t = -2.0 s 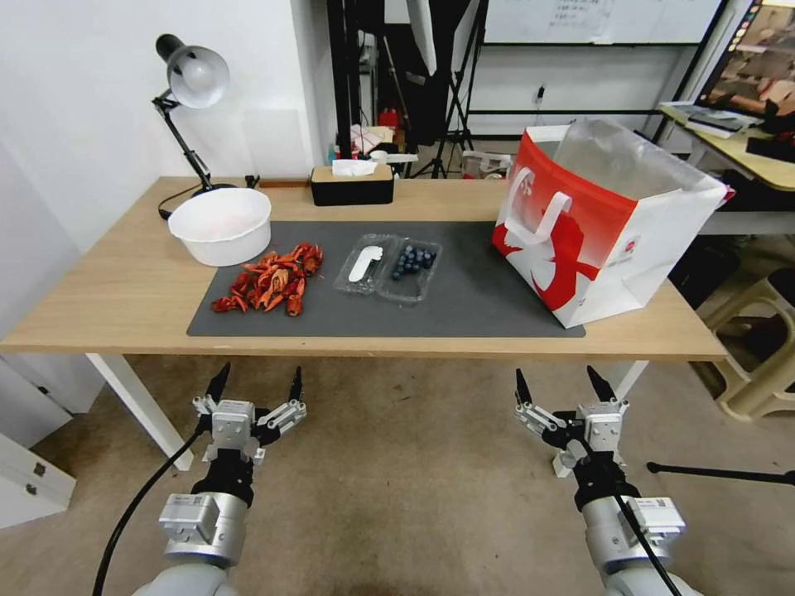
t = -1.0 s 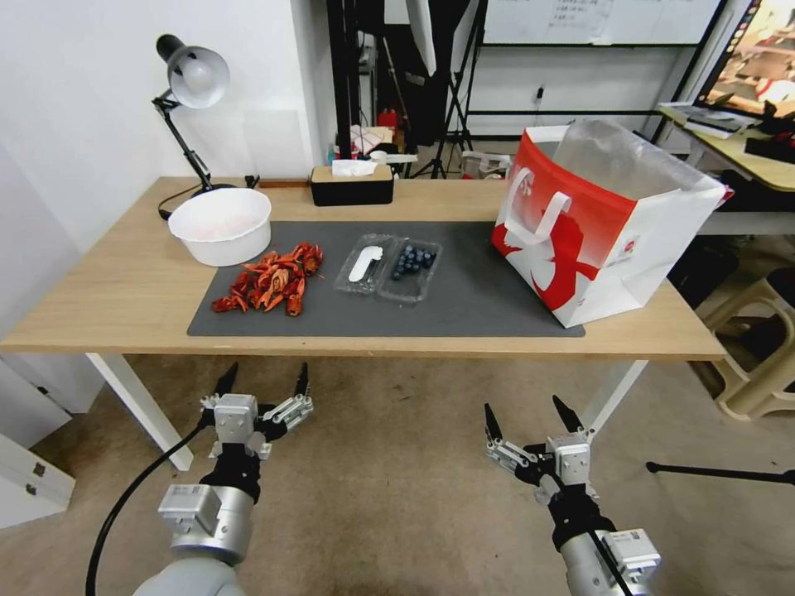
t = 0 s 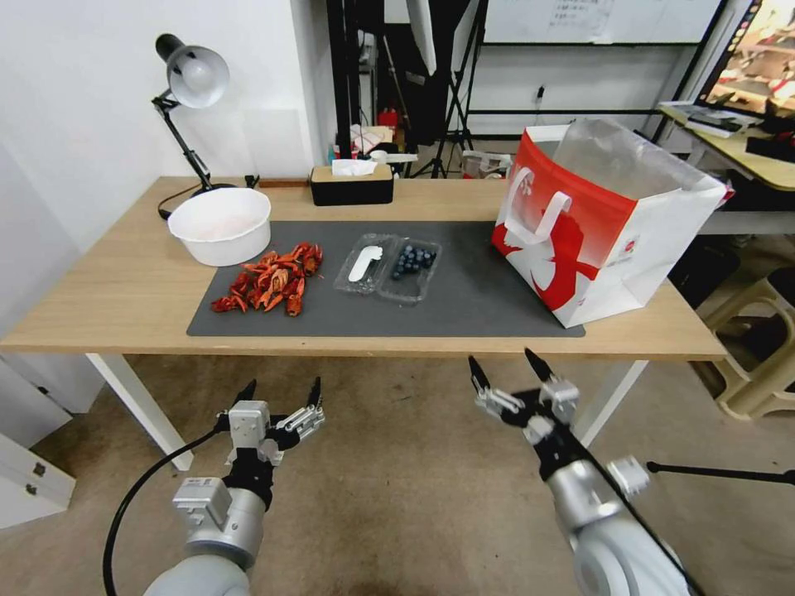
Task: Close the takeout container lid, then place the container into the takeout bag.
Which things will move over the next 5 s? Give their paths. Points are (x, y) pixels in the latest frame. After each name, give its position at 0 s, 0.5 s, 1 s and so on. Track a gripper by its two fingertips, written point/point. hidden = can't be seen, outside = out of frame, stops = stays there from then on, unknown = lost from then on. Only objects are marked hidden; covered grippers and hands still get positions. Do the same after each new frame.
clear plastic blueberry container: (389, 267) (389, 267) (389, 267) (389, 267) (389, 267) (389, 267) (389, 267) (391, 267) (397, 267) (403, 267) (406, 267)
robot's left gripper: (259, 382)/(320, 379) (253, 386)/(314, 382) (242, 387)/(304, 381) (241, 386)/(303, 380) (242, 386)/(303, 380) (243, 386)/(304, 380) stops
robot's right gripper: (528, 353)/(474, 361) (495, 315)/(447, 322) (463, 266)/(415, 266) (451, 281)/(403, 282) (452, 284)/(405, 284) (451, 289)/(403, 287) (452, 289)/(405, 287) (461, 293)/(414, 289) (478, 294)/(431, 290) (489, 287)/(443, 285) (493, 283)/(446, 282)

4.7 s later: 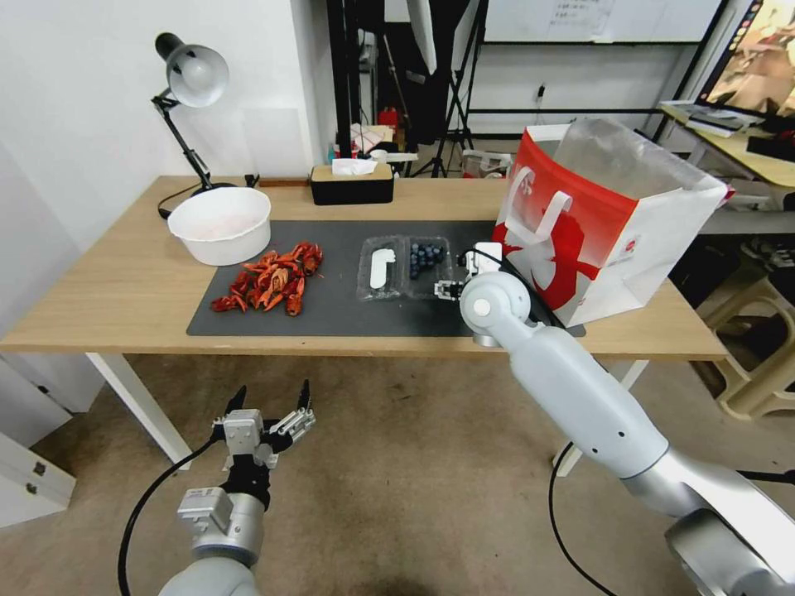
robot's left gripper: (248, 388)/(307, 382) (249, 388)/(308, 382) (249, 388)/(308, 382) (248, 385)/(308, 379) (255, 382)/(314, 377) (268, 382)/(325, 377) (302, 352)/(336, 320) (368, 312)/(392, 271) (398, 306)/(424, 269) stops
robot's right gripper: (491, 286)/(445, 285) (494, 283)/(447, 281) (484, 270)/(436, 267) (487, 235)/(437, 239) (566, 356)/(502, 357) (563, 388)/(498, 387) (544, 381)/(481, 384) (552, 393)/(487, 395) (553, 401)/(487, 401) (556, 406)/(489, 404) (568, 402)/(500, 400)

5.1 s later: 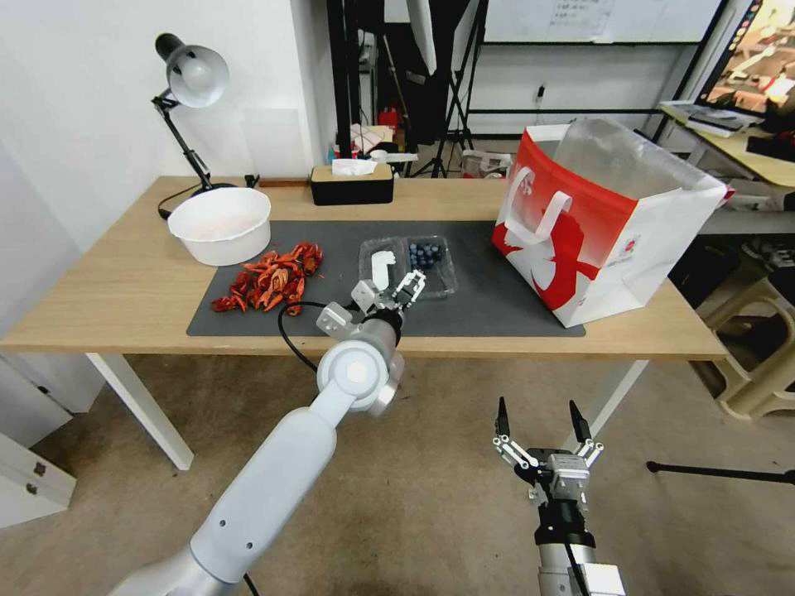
clear plastic blueberry container: (407, 268) (407, 268) (406, 266) (413, 263) (424, 262) (432, 261) (438, 258) stops
robot's left gripper: (399, 306)/(424, 270) (396, 301)/(420, 265) (394, 294)/(416, 258) (397, 280)/(424, 249) (406, 267)/(437, 240) (418, 262)/(452, 239) (437, 258)/(472, 238) (445, 256)/(482, 237) (462, 262)/(479, 247) (469, 270)/(469, 269) (462, 273)/(462, 273)
robot's right gripper: (570, 402)/(502, 399) (570, 400)/(503, 397) (569, 404)/(502, 401) (567, 407)/(499, 404) (569, 406)/(501, 404) (570, 404)/(502, 403) (570, 405)/(502, 404) (570, 405)/(502, 404) (570, 407)/(502, 406) (569, 396)/(501, 396) (573, 342)/(519, 341)

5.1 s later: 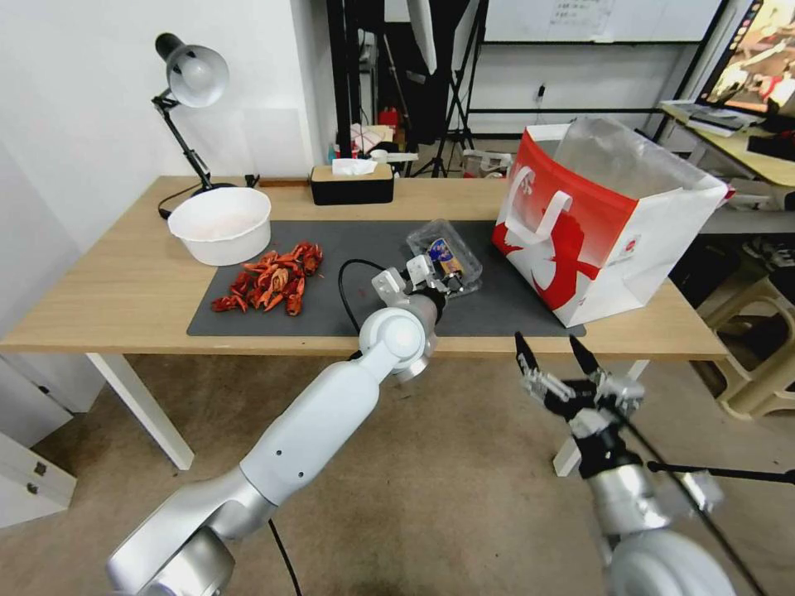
robot's right gripper: (567, 327)/(520, 322) (537, 295)/(512, 273) (513, 276)/(485, 252) (514, 278)/(480, 258) (516, 274)/(479, 258) (504, 266)/(468, 250) (495, 262)/(459, 249) (490, 265)/(453, 253) (483, 259)/(447, 248) (481, 262)/(446, 252) (479, 265)/(444, 255)

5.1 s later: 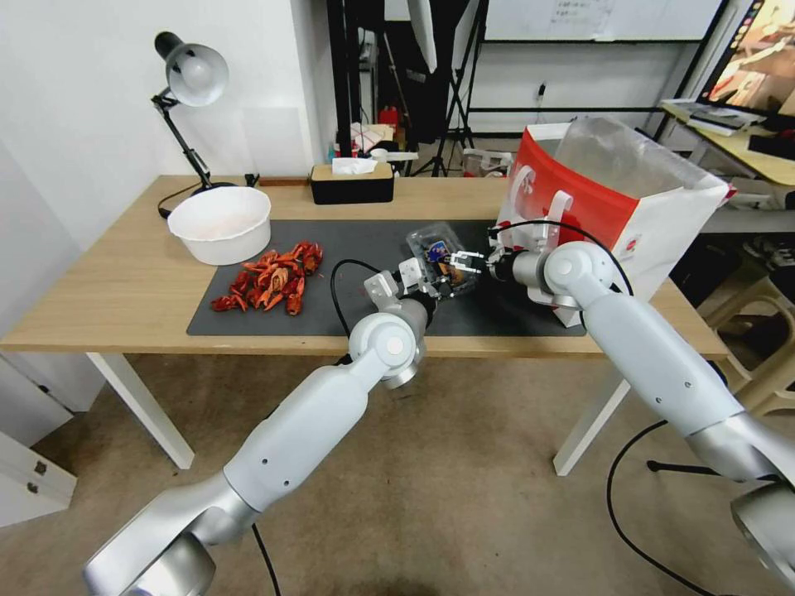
clear plastic blueberry container: (442, 259) (441, 261) (440, 262) (441, 264) (444, 263) (444, 261) (437, 260) (452, 262) (451, 248) (451, 177) (545, 84)
robot's left gripper: (451, 277)/(452, 277) (452, 275)/(452, 275) (452, 272)/(452, 272) (451, 271)/(451, 270) (438, 262)/(438, 262) (417, 257)/(417, 257) (345, 278)/(353, 278) (287, 316)/(326, 318) (261, 355)/(318, 354) (250, 362)/(308, 358) (250, 364)/(308, 360)
robot's right gripper: (477, 266)/(443, 257) (470, 265)/(436, 257) (458, 267)/(437, 261) (451, 267)/(449, 266) (454, 261)/(454, 261) (456, 259)/(456, 259) (446, 255)/(446, 255) (447, 256)/(447, 256) (466, 256)/(465, 256) (444, 169)/(443, 169) (596, 51)/(596, 51)

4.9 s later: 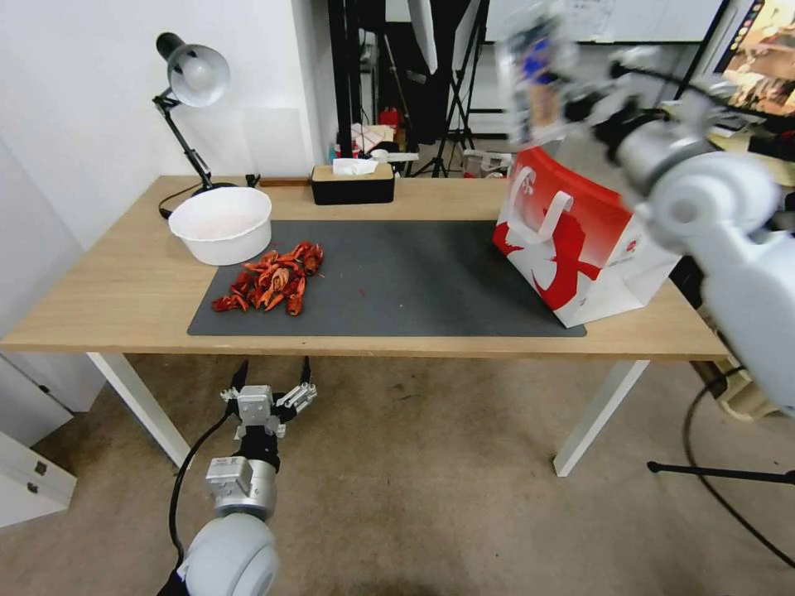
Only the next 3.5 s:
clear plastic blueberry container: (535, 77) (585, 113) hidden hidden hidden hidden hidden hidden
robot's left gripper: (250, 363)/(308, 359) (262, 369)/(319, 365) (261, 365)/(319, 362) (263, 363)/(320, 360) (256, 364)/(313, 360) (258, 364)/(315, 360) (263, 374)/(321, 373) (263, 374)/(321, 373)
robot's right gripper: (573, 59)/(572, 59) (638, 103)/(638, 103) (648, 122)/(618, 122) (638, 98)/(574, 105) (615, 217)/(549, 229) (616, 356)/(551, 356) (596, 377)/(534, 376) (596, 376)/(534, 375)

